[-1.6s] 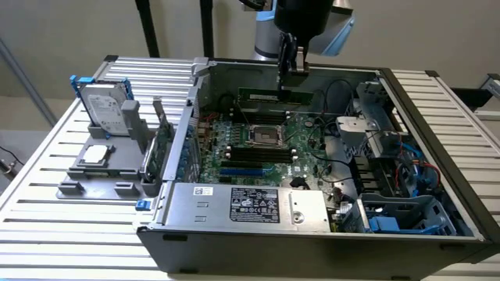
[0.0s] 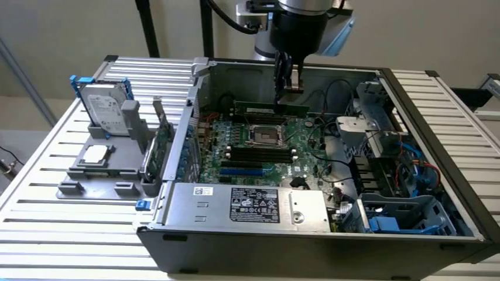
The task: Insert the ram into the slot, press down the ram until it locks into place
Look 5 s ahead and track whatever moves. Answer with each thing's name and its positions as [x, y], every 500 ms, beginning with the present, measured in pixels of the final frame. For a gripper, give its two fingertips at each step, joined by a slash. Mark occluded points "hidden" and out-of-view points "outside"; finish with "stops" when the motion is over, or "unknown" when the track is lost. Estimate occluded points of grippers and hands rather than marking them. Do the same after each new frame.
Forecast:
green RAM stick: [271, 110] [269, 114] [267, 118] [267, 121] [266, 125] [266, 129] [266, 132] [265, 136] [264, 139] [263, 142] [263, 144]
gripper: [281, 102]/[281, 103] [277, 106]/[277, 107] [276, 109]/[276, 110] [275, 113]/[275, 114] [274, 116]/[275, 117] [274, 119]/[274, 120] [273, 123]/[273, 124] [272, 126]/[272, 127] [271, 129]/[271, 130] [271, 132]/[271, 133] [270, 135]/[270, 136]

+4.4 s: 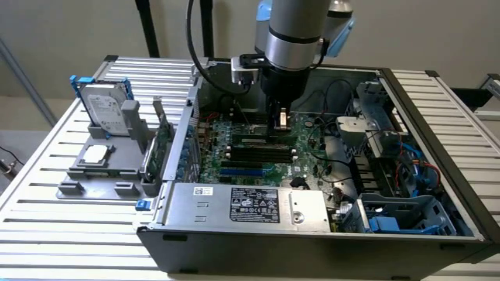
green RAM stick: [263, 141] [263, 144] [263, 145] [263, 146] [263, 147] [263, 148] stops
gripper: [271, 131]/[271, 132] [270, 134]/[270, 135] [269, 136]/[270, 137] [269, 136]/[270, 137] [269, 136]/[269, 137] [269, 137]/[269, 138] [269, 139]/[269, 140] stops

